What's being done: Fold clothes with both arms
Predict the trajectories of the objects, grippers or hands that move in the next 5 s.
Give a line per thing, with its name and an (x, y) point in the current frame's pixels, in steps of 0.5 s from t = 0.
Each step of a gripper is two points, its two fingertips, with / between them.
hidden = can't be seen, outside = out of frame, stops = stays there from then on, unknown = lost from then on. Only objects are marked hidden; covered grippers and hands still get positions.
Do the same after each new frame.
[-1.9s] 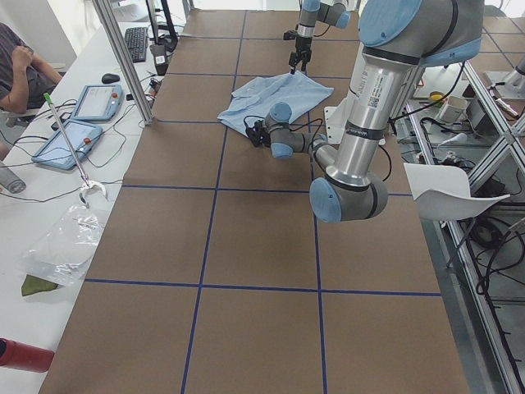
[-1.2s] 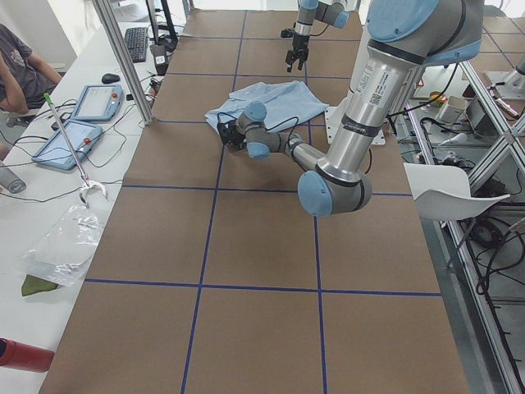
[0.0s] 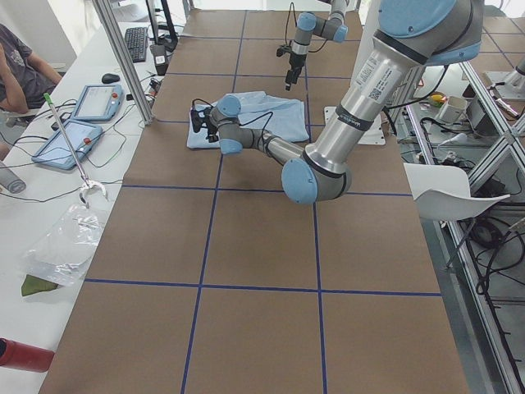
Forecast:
robot's right gripper: (287, 90)/(293, 84) (293, 101)/(291, 90) (291, 105)/(284, 93) (284, 103)/(277, 91) (283, 92)/(277, 79) (284, 86)/(279, 74) (289, 95)/(290, 84) (291, 97)/(303, 91) (293, 99)/(306, 95) (291, 104)/(304, 100) (291, 104)/(304, 101)

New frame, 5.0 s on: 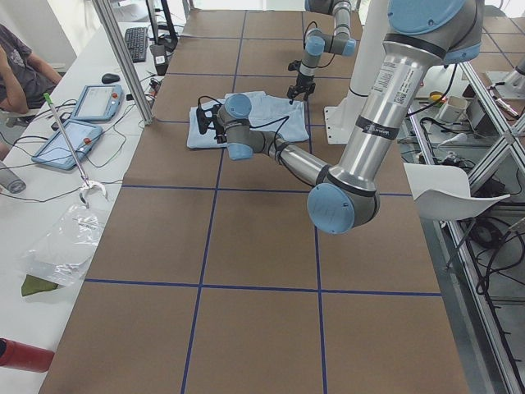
robot's left gripper: (216, 138)/(213, 122) (216, 137)/(213, 121) (216, 137)/(213, 120) (216, 136)/(213, 120) (216, 137)/(213, 120) (228, 136)/(222, 120) (264, 136)/(256, 123) (293, 142)/(284, 131) (311, 145)/(302, 136) (313, 145)/(305, 137) (312, 144)/(306, 139)
robot's right gripper: (291, 104)/(304, 101) (291, 105)/(303, 101) (291, 106)/(303, 102) (294, 106)/(301, 104) (298, 105)/(298, 105) (298, 104)/(299, 104) (301, 104)/(301, 104) stops

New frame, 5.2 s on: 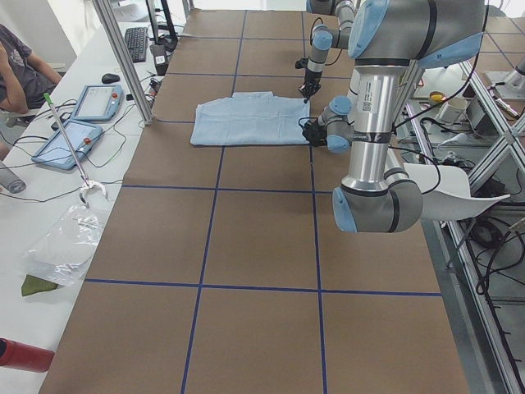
light blue shirt: (250, 121) (250, 120) (246, 120) (241, 120) (236, 120) (230, 121) stops
robot's left gripper: (311, 144)/(307, 139) (309, 137)/(309, 137) (308, 115)/(308, 115) (277, 105)/(277, 105) (244, 109)/(244, 109) (220, 120)/(219, 120) (204, 130)/(204, 130) (198, 140)/(196, 136) (198, 145)/(190, 128) (195, 157)/(194, 138) (188, 190)/(196, 171)
robot's right gripper: (305, 104)/(305, 103) (305, 103)/(305, 102) (303, 90)/(303, 90) (279, 77)/(279, 77) (249, 78)/(250, 78) (228, 91)/(228, 91) (217, 100)/(217, 100) (207, 102)/(211, 101) (196, 93)/(207, 87) (200, 73)/(209, 66) (213, 46)/(217, 38)

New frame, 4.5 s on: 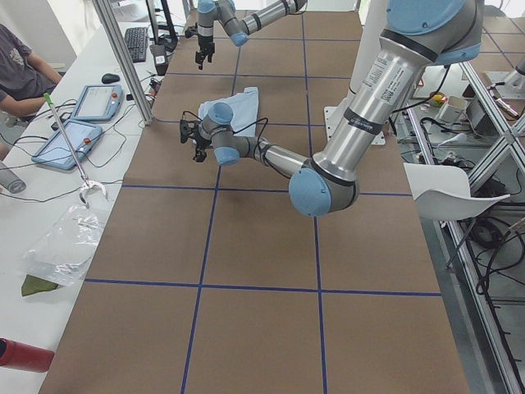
robot's left gripper: (195, 159)/(194, 139) (188, 193)/(196, 174) (196, 236)/(209, 215) (207, 260)/(221, 236) (209, 259)/(222, 234) (213, 254)/(227, 229) (215, 255)/(228, 231) (214, 254)/(228, 230) (214, 253)/(228, 228) (214, 253)/(227, 228) (212, 255)/(223, 229)
robot's right gripper: (201, 71)/(209, 64) (214, 44)/(218, 36) (239, 23)/(240, 16) (250, 18)/(250, 12) stops

